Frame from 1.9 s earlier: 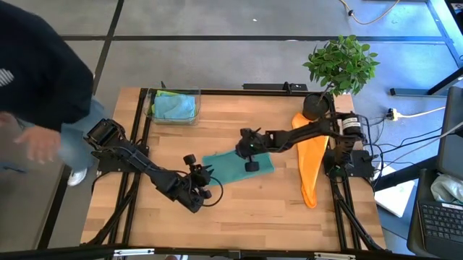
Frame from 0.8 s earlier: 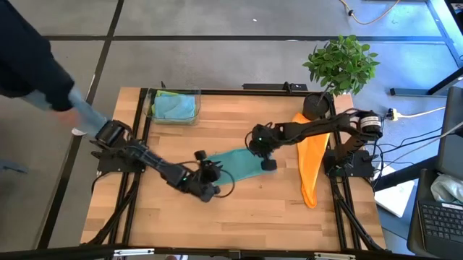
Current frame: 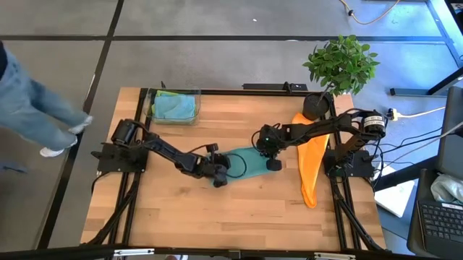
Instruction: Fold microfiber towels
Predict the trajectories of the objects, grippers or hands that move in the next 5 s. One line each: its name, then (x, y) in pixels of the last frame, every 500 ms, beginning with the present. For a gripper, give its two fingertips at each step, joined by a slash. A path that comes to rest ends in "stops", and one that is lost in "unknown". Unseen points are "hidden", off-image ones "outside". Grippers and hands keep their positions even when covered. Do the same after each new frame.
teal microfiber towel: (239, 165) (240, 164) (241, 164) (241, 164) (241, 164) (241, 164) (240, 164) (240, 170) (242, 179) (247, 181) (248, 179)
robot's left gripper: (228, 159)/(229, 162) (222, 161)/(223, 164) (223, 173)/(223, 176) (214, 170)/(215, 173) (208, 169)/(209, 172) (207, 169)/(208, 172) (207, 169)/(208, 172) (208, 166)/(209, 169) (208, 171)/(209, 174) (208, 173)/(209, 176) (216, 197)/(217, 200)
robot's right gripper: (264, 157)/(264, 157) (261, 154)/(261, 154) (245, 173)/(244, 172) (233, 185)/(231, 182) (220, 185)/(218, 178) (216, 183)/(215, 176) (215, 183)/(214, 176) (217, 191)/(217, 190) (231, 211)/(231, 211) (235, 205)/(234, 204) (237, 201)/(237, 200)

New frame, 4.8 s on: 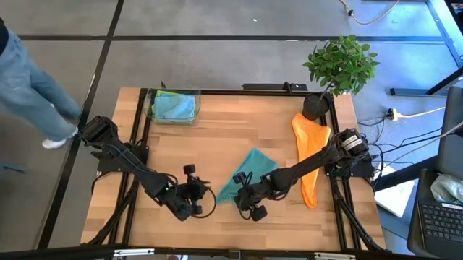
robot's left gripper: (210, 183)/(211, 186) (219, 196)/(219, 201) (222, 197)/(223, 207) (225, 198)/(226, 208) (230, 193)/(231, 202) (231, 192)/(232, 202) (232, 197)/(232, 198) (232, 203)/(232, 203) (228, 213)/(228, 213) (234, 206)/(234, 206) (247, 183)/(247, 183)
robot's right gripper: (236, 201)/(236, 201) (237, 202)/(237, 202) (238, 202)/(238, 202) (238, 202)/(238, 202) (238, 203)/(238, 202) (238, 203)/(238, 202) (238, 203)/(238, 202) (248, 199)/(246, 196) (259, 191)/(257, 187) (257, 198)/(256, 196) (269, 191)/(269, 190)

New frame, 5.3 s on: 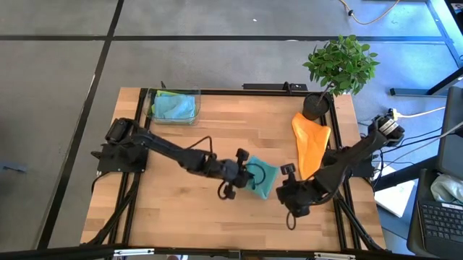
teal microfiber towel: (259, 177) (259, 175) (260, 174) (262, 173) (263, 172) (263, 171) (262, 171) (262, 170) (261, 166) stops
robot's left gripper: (254, 177)/(254, 177) (261, 166)/(261, 166) (263, 159)/(263, 159) (265, 157)/(264, 159) (260, 152)/(259, 158) (242, 160)/(241, 164) (234, 164)/(234, 169) (243, 177)/(242, 183) (251, 176)/(248, 184) (250, 173)/(246, 181) (251, 168)/(247, 176)
robot's right gripper: (280, 191)/(280, 189) (281, 193)/(280, 191) (280, 193)/(280, 192) (279, 195)/(278, 193) (278, 190)/(277, 189) (276, 195)/(275, 191) (266, 196)/(263, 183) (264, 193)/(263, 182) (263, 188)/(262, 178) (269, 185)/(269, 175) (269, 185)/(269, 175)

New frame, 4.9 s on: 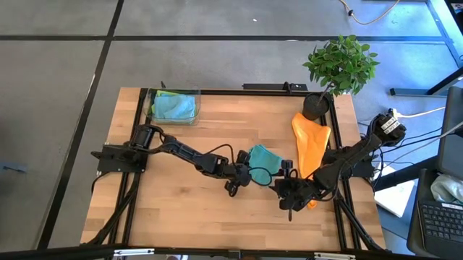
teal microfiber towel: (263, 165) (263, 164) (263, 163) (263, 162) (263, 161) (263, 161) (253, 151) (237, 134) (221, 118) (218, 110) (216, 103)
robot's left gripper: (251, 168)/(247, 176) (251, 168)/(248, 176) (255, 167)/(253, 174) (253, 166)/(251, 173) (254, 168)/(252, 173) (250, 170)/(250, 170) (241, 155)/(241, 155) (216, 131)/(216, 131) (214, 106)/(214, 106) (206, 84)/(206, 84) (212, 95)/(212, 95)
robot's right gripper: (269, 186)/(270, 176) (267, 177)/(268, 167) (267, 177)/(268, 167) (267, 177)/(268, 167) (267, 176)/(269, 166) (267, 176)/(269, 166) (268, 176)/(269, 166) (268, 178)/(269, 168) (271, 177)/(272, 167) (275, 176)/(275, 166) (275, 176)/(275, 166)

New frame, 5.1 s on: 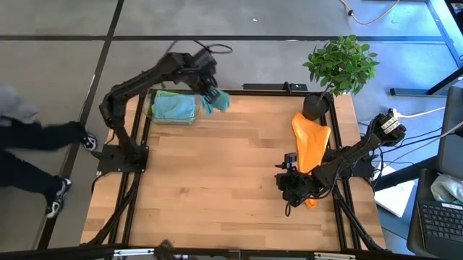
teal microfiber towel: (216, 101) (203, 102) (191, 103) (178, 103) (177, 103) (176, 103) (175, 104) stops
robot's left gripper: (209, 91)/(209, 91) (179, 98)/(179, 98) (169, 107)/(169, 107) (166, 99)/(166, 99) (161, 98)/(161, 98) (159, 94)/(163, 96) (183, 98)/(185, 101) (177, 96)/(180, 98) (171, 96)/(174, 98) (171, 96)/(174, 98) (175, 88)/(178, 91)

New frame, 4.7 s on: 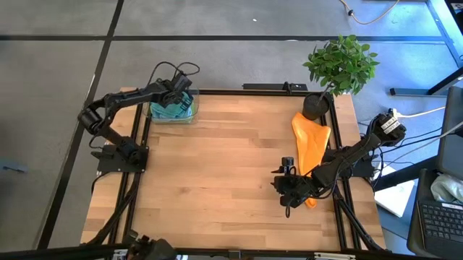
orange microfiber towel: (310, 154) (310, 154) (310, 154) (310, 154) (310, 154) (310, 154) (310, 154) (310, 154) (310, 154) (295, 160) (275, 168)
robot's left gripper: (173, 93)/(176, 95) (184, 90)/(187, 93) (212, 124)/(214, 128) (215, 133)/(216, 137) (215, 133)/(216, 137) (215, 134)/(217, 138) (216, 133)/(217, 137) (218, 134)/(219, 138) (218, 138)/(219, 142) (218, 142)/(219, 147) (218, 144)/(218, 148)
robot's right gripper: (272, 183)/(272, 173) (271, 183)/(272, 173) (262, 182)/(263, 173) (257, 180)/(258, 171) (255, 182)/(256, 172) (249, 180)/(250, 170) (249, 180)/(250, 171) (277, 180)/(279, 170) (301, 177)/(306, 166) (302, 182)/(307, 173) (273, 199)/(273, 196)

